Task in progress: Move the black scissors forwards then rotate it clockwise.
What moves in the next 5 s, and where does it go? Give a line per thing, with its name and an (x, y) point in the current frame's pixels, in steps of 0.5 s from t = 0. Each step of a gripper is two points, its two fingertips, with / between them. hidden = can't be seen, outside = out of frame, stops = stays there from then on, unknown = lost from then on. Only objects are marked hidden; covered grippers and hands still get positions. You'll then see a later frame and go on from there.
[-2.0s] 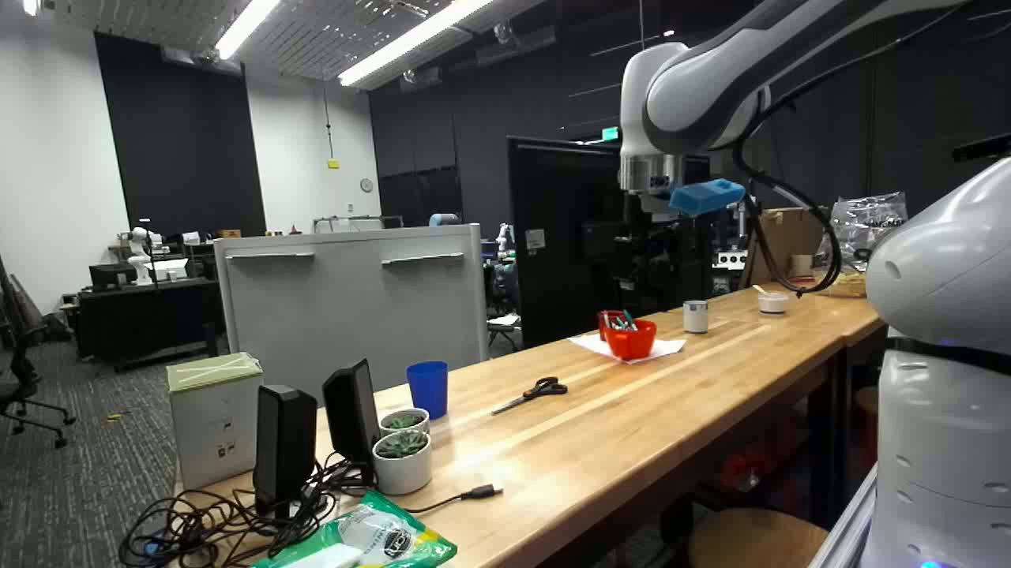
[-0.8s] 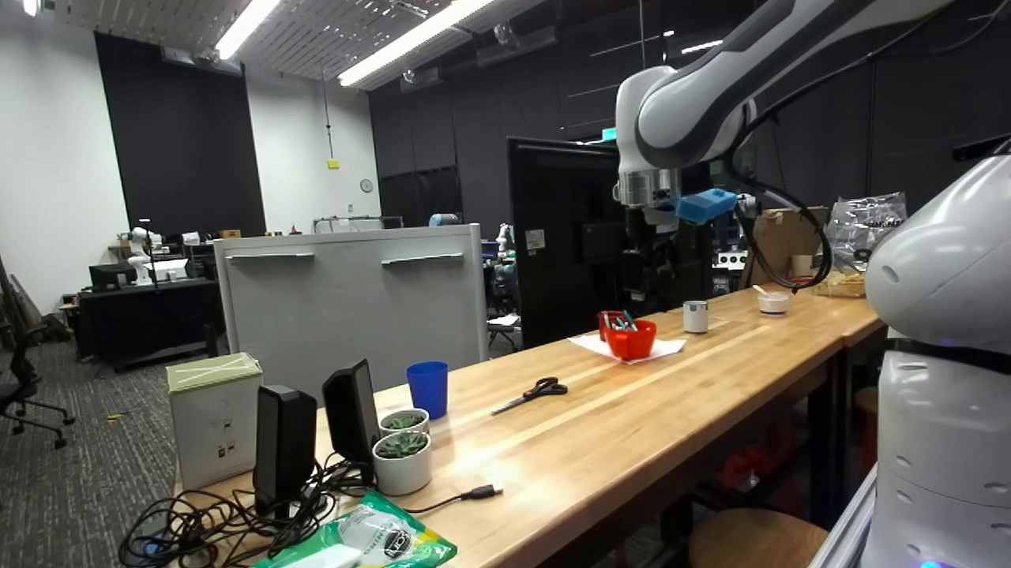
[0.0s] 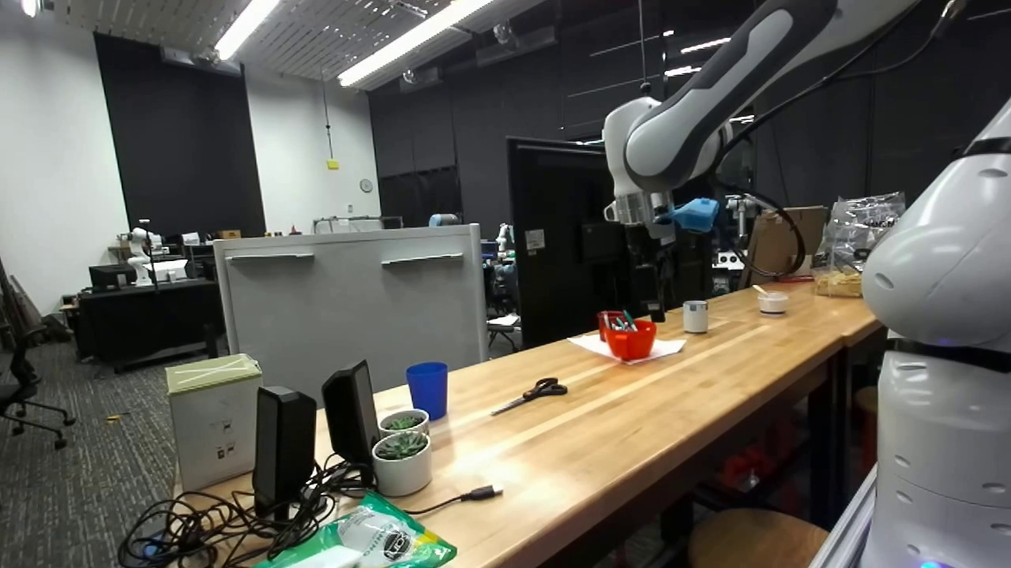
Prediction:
gripper: (667, 304)/(658, 322) (655, 301)/(650, 321) (601, 304)/(609, 321) (563, 319)/(576, 332) (565, 319)/(578, 331) (537, 336)/(562, 344) (521, 359)/(552, 363) (517, 374)/(549, 376) (516, 386)/(549, 387) (519, 396)/(552, 396) (525, 397)/(541, 398)

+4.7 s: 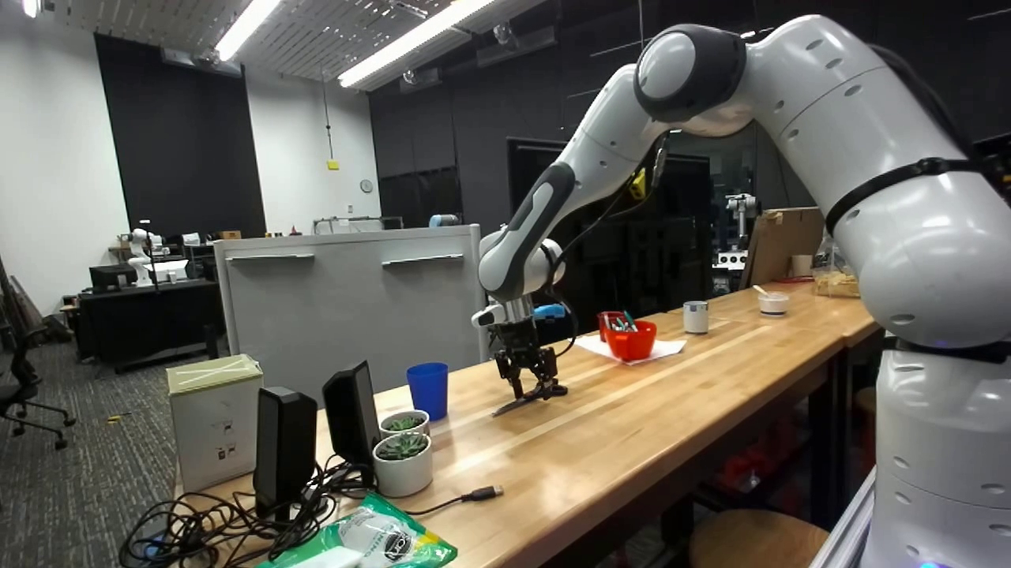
black scissors: (534, 394) (537, 396) (534, 379) (532, 361) (579, 340) (632, 338) (657, 345) (656, 354) (649, 364) (641, 374) (623, 378)
gripper: (521, 397)/(547, 398) (529, 398)/(537, 399) (527, 394)/(535, 395) (523, 365)/(530, 366) (567, 343)/(574, 343) (627, 342)/(634, 342) (658, 350)/(665, 350) (645, 367)/(652, 368) (640, 375)/(647, 376) (634, 377)/(641, 378) (615, 381)/(622, 382)

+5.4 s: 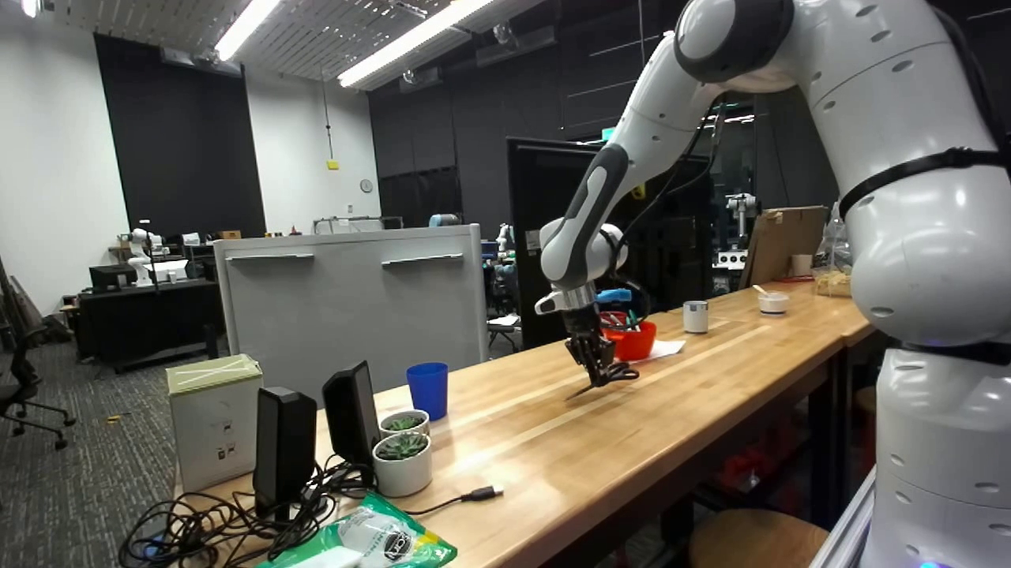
gripper: (597, 384)/(604, 385) (592, 388)/(599, 389) (594, 390)/(600, 392) (603, 397)/(609, 398) (611, 397)/(618, 398) (598, 392)/(618, 395) (574, 368)/(604, 371) (573, 362)/(605, 363) (572, 357)/(605, 358) (563, 368)/(586, 382) (589, 396)/(600, 418)

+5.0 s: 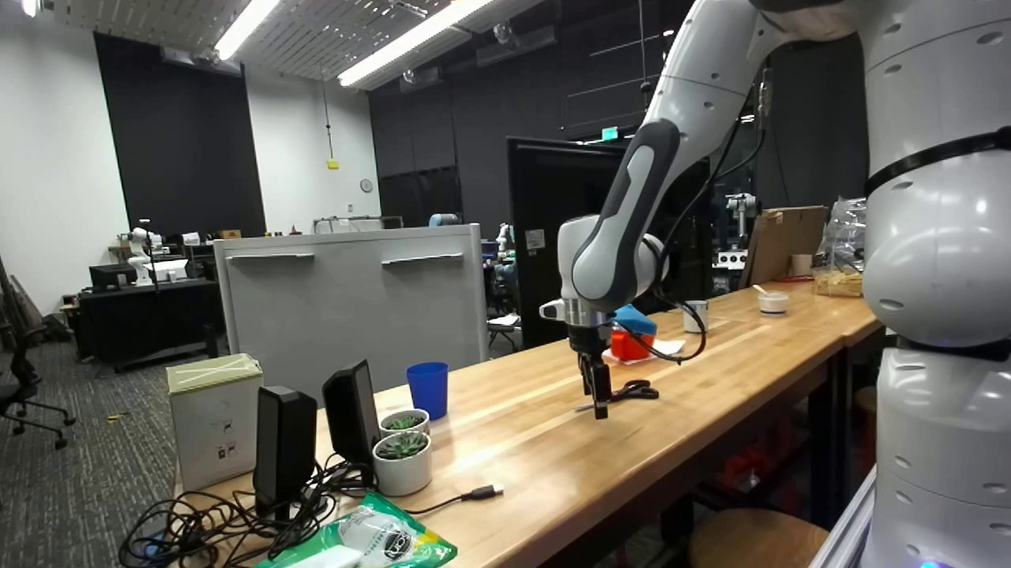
gripper: (589, 396)/(600, 418) (603, 393)/(609, 416) (606, 398)/(614, 419) (610, 411)/(618, 424) (616, 424)/(617, 425) (616, 423)/(616, 424) (615, 423)/(615, 423) (612, 422)/(613, 422) (607, 420)/(607, 420) stops

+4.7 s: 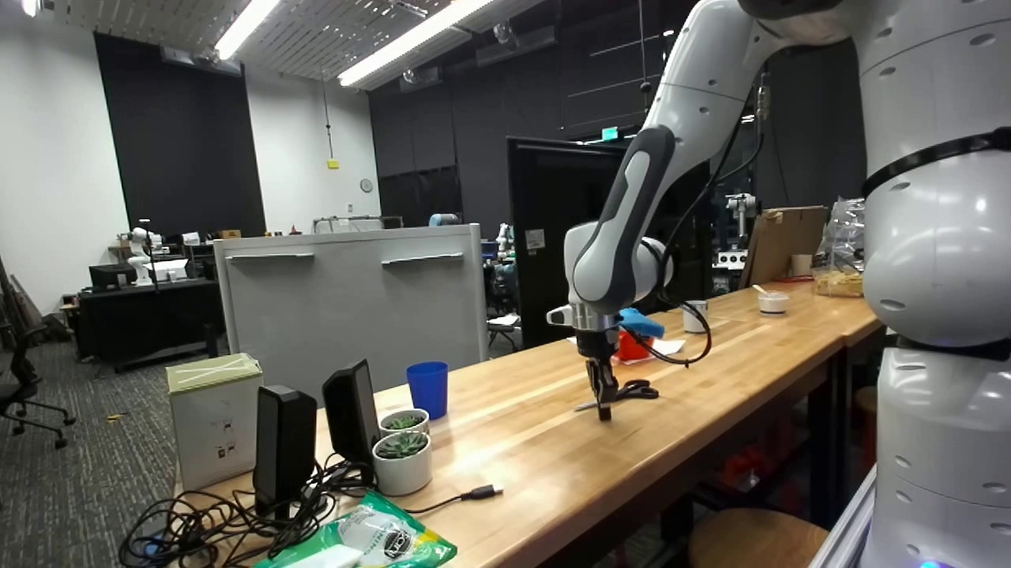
gripper: (604, 419)/(604, 419) (604, 419)/(604, 419) (594, 413)/(594, 413) (586, 408)/(586, 408) (581, 406)/(582, 406) (581, 406)/(581, 406) (579, 404)/(580, 404) (577, 402)/(577, 402) stops

